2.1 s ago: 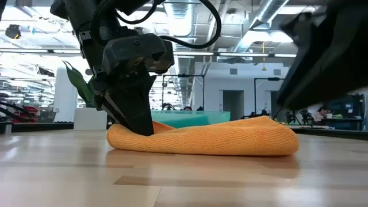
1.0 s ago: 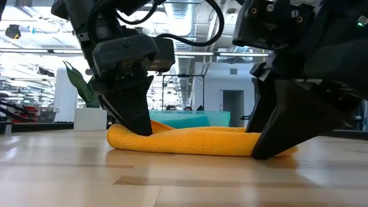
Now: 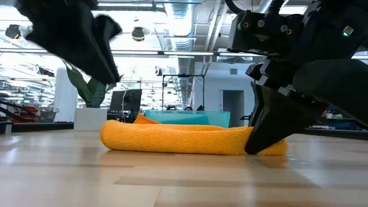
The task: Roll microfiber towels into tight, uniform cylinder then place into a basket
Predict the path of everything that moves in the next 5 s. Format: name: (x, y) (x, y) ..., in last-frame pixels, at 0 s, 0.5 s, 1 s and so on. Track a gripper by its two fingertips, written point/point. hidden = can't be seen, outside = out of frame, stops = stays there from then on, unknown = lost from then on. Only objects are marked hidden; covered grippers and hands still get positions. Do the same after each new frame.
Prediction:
orange microfiber towel: (193, 139) (193, 139) (193, 139) (193, 139) (193, 139) (195, 139) (201, 139) (193, 135) (184, 130) (175, 125) (185, 134)
robot's left gripper: (119, 87)/(113, 88) outside (136, 27)/(130, 30) (141, 70)/(133, 77) (151, 97)/(136, 108) (131, 133)/(117, 149) (139, 138)/(136, 149) (138, 148)/(138, 149) (87, 144)/(86, 144) (13, 112)/(11, 110) (70, 144)/(71, 143)
robot's right gripper: (258, 168)/(256, 164) (258, 168)/(256, 165) (256, 168)/(255, 165) (256, 168)/(255, 165) (256, 168)/(255, 166) (256, 168)/(255, 166) (256, 168)/(255, 166) (255, 169)/(254, 166) (267, 173)/(263, 171) (300, 125)/(293, 127) (283, 142)/(280, 143)

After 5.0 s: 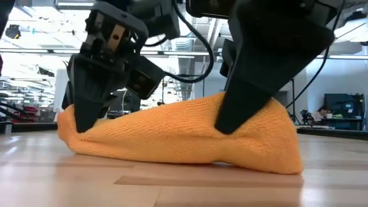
orange microfiber towel: (185, 134) (190, 137) (154, 127) (154, 129) (152, 140) (155, 140) (159, 139) (158, 135) (158, 134) (161, 138) (162, 140)
robot's left gripper: (70, 144)/(71, 143) (89, 145)/(90, 144) (68, 146)/(69, 146) (70, 147)/(71, 146) (71, 147)/(72, 146) (78, 150)/(80, 148) (87, 140)/(87, 135) (106, 58)/(103, 50) (119, 80)/(106, 75) (119, 130)/(112, 132) (105, 157)/(101, 160)
robot's right gripper: (283, 142)/(280, 143) (275, 147)/(267, 147) (273, 124)/(254, 129) (169, 79)/(169, 79) (200, 144)/(201, 142) (208, 155)/(208, 152) (210, 157)/(210, 154) stops

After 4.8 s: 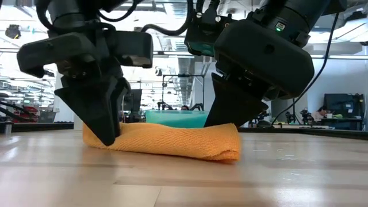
orange microfiber towel: (162, 140) (160, 139) (155, 135) (156, 134) (156, 134) (156, 134) (154, 139) (149, 139) (147, 136) (148, 135) (150, 136)
robot's left gripper: (110, 151)/(105, 154) (95, 160)/(96, 161) (83, 165)/(85, 165) (84, 165)/(84, 165) (86, 165)/(87, 164) (86, 165)/(86, 164) (86, 164)/(87, 164) (87, 163)/(85, 163) (79, 83)/(74, 77) (82, 72)/(73, 67) (94, 144)/(80, 152)
robot's right gripper: (209, 158)/(210, 155) (208, 158)/(208, 155) (219, 118)/(219, 116) (270, 63)/(266, 63) (222, 73)/(223, 76) (198, 72)/(202, 83) (193, 143)/(191, 150) (197, 171)/(197, 173) stops

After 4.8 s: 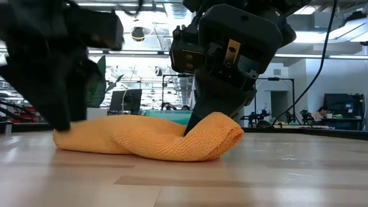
orange microfiber towel: (148, 137) (153, 135) (164, 122) (174, 111) (180, 100) (186, 101) (190, 117) (190, 118) stops
robot's left gripper: (80, 126)/(64, 129) (97, 159)/(85, 166) (110, 140)/(108, 142) (146, 105)/(145, 105) (164, 86)/(164, 86) (170, 102)/(170, 103) (169, 122)/(169, 123) (167, 123)/(166, 125) (167, 119)/(166, 123) (163, 108)/(161, 109) (170, 81)/(166, 78)
robot's right gripper: (196, 171)/(196, 172) (197, 172)/(197, 172) (202, 137)/(202, 137) (201, 102)/(202, 102) (200, 80)/(200, 80) (202, 94)/(203, 94) (207, 113)/(207, 112) (205, 113)/(205, 112) (207, 115)/(206, 110) (211, 103)/(211, 98) (218, 82)/(218, 84)

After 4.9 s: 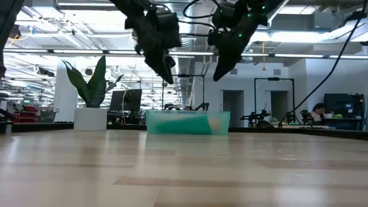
robot's left gripper: (170, 86)/(167, 84) (175, 92)/(169, 88) (158, 70)/(152, 66) (116, 43)/(112, 39) (104, 64)/(102, 58) (104, 87)/(103, 83) stops
robot's right gripper: (216, 80)/(216, 82) (235, 80)/(233, 84) (275, 44)/(269, 54) (312, 11)/(297, 26) (293, 40)/(284, 51) (286, 65)/(280, 72) stops

